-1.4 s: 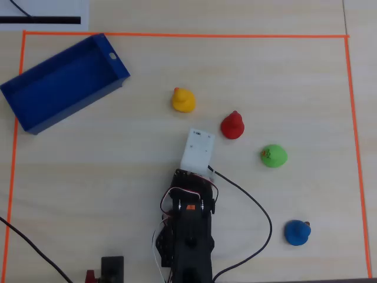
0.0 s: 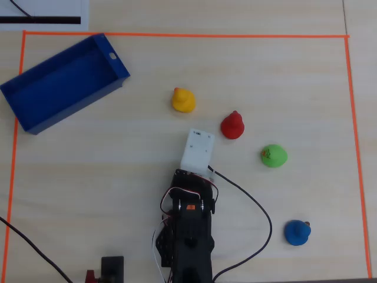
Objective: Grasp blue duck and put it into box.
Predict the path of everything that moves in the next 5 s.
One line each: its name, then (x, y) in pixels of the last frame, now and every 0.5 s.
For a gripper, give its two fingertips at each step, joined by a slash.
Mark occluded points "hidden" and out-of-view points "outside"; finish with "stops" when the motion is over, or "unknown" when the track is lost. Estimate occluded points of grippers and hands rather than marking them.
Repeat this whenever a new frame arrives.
gripper: (189, 175)/(189, 175) (190, 175)/(190, 175) (191, 175)/(191, 175) (234, 158)/(222, 148) (325, 177)/(309, 155) (337, 215)/(320, 193) (327, 230)/(310, 209) (320, 234)/(303, 215) (313, 240)/(296, 221) (308, 241)/(296, 227) (306, 239)/(303, 235)

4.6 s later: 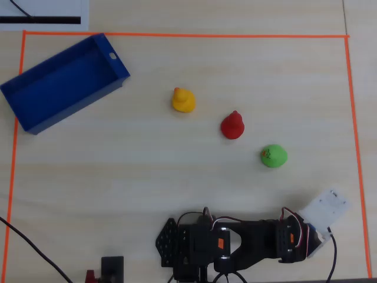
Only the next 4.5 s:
blue rubber duck: (302, 232) hidden (224, 135) hidden hidden hidden (39, 101) stops
gripper: (310, 242)/(303, 234) (307, 230)/(305, 226) (224, 124)/(221, 121) (95, 113)/(90, 111) (58, 88)/(54, 86) (48, 95)/(23, 89) (71, 99)/(71, 99) (151, 153)/(151, 153) (171, 160)/(171, 160) (181, 175)/(181, 175)

